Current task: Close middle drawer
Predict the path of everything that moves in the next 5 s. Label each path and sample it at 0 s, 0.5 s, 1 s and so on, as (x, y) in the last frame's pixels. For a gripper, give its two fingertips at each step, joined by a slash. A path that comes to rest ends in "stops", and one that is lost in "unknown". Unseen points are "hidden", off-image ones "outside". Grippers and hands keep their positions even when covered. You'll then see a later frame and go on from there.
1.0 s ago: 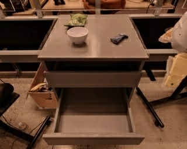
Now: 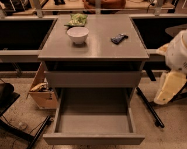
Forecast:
grey drawer: (93, 117) (93, 117) (93, 117) (93, 117) (93, 117) (93, 117) (93, 117) (93, 116) (93, 115) (93, 113) (93, 111)
robot gripper: (157, 52)/(156, 102) (148, 84)/(145, 131) (143, 104)/(143, 144) (140, 117)/(141, 148) (139, 120)/(139, 148) (137, 126)/(136, 148) (132, 138)/(132, 148) (130, 139)/(129, 147) (129, 140)/(127, 146) (126, 138)/(125, 143) (124, 136)/(123, 139)

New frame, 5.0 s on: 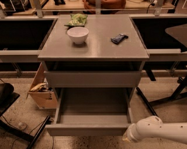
grey drawer: (93, 111) (94, 108) (94, 105) (94, 103) (94, 101) (93, 99) (93, 97) (93, 97) (93, 97) (93, 95) (93, 95)
robot gripper: (124, 136)/(123, 139) (123, 134)/(122, 137) (122, 130)/(121, 133) (121, 124)/(120, 127) (120, 119)/(119, 121) (119, 113)/(119, 116) (119, 109)/(118, 112) (119, 108)/(118, 114) (120, 106)/(117, 118) (121, 103)/(118, 121) (120, 106)/(118, 116)

